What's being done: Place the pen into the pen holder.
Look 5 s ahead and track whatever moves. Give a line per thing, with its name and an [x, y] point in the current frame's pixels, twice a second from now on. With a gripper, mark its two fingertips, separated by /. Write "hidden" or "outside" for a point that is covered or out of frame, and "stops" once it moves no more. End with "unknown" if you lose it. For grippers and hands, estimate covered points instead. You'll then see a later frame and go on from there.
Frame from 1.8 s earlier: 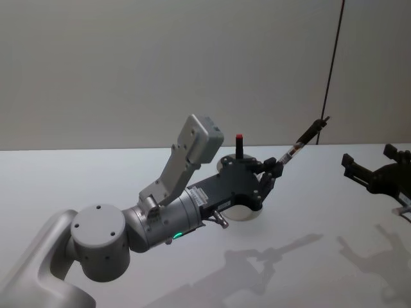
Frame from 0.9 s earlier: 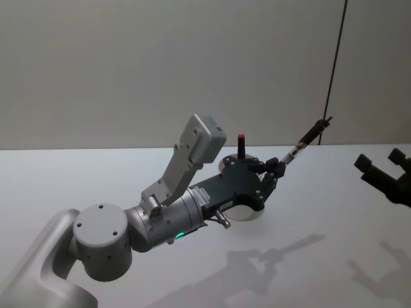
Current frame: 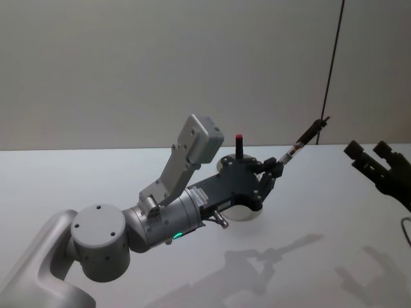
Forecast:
black pen: [294, 151] [294, 151] [294, 151] [294, 151] [294, 151] [295, 151] [296, 151] [296, 150] [297, 147] [301, 145] [310, 137]
robot's left gripper: [273, 164]/[278, 169] [273, 164]/[278, 169] [273, 164]/[278, 169] [273, 164]/[278, 169] [273, 164]/[278, 169] [273, 164]/[278, 169] [273, 164]/[278, 169] [273, 164]/[278, 169] [271, 160]/[283, 172] [266, 153]/[291, 179] [262, 150]/[293, 183]
robot's right gripper: [350, 148]/[379, 146] [330, 135]/[359, 137] [310, 131]/[340, 136] [298, 129]/[329, 138] [294, 124]/[324, 137] [290, 124]/[317, 137] [291, 128]/[305, 134] [295, 127]/[300, 130] [298, 124]/[302, 126] [301, 122]/[306, 124] [309, 114]/[314, 115]

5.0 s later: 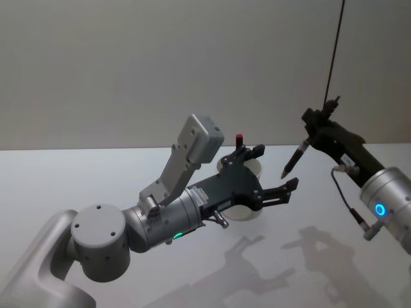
black pen: [310, 137] [316, 128] [321, 120] [323, 117] [321, 115] [313, 114] [303, 116] [292, 119] [285, 121] [278, 127] [271, 133]
robot's right gripper: [309, 114]/[314, 115] [313, 105]/[319, 105] [313, 98]/[318, 97] [312, 97]/[316, 95] [313, 97]/[317, 94] [306, 96]/[309, 94] [295, 98]/[299, 95] [285, 102]/[288, 100] [278, 104]/[281, 101] [268, 111]/[271, 108] [259, 118]/[262, 115]

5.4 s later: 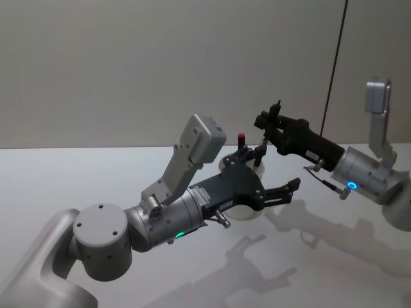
robot's right gripper: [256, 120]/[259, 117] [252, 122]/[256, 119] [242, 126]/[254, 115] [240, 125]/[260, 107] [251, 121]/[272, 103] [274, 118]/[296, 100] [300, 119]/[326, 103] [325, 124]/[355, 110] [333, 127]/[366, 114] [336, 127]/[369, 115] [337, 128]/[370, 115]

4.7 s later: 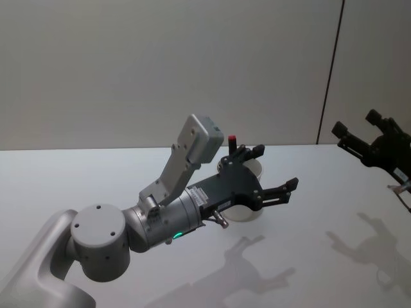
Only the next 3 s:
robot's left gripper: [262, 150]/[293, 183] [262, 150]/[293, 183] [244, 149]/[277, 179] [216, 147]/[253, 174] [188, 147]/[227, 171] [169, 148]/[210, 169] [169, 148]/[210, 169]
robot's right gripper: [336, 128]/[369, 115] [337, 128]/[370, 115] [325, 149]/[361, 135] [316, 175]/[356, 161] [315, 184]/[358, 170] stops

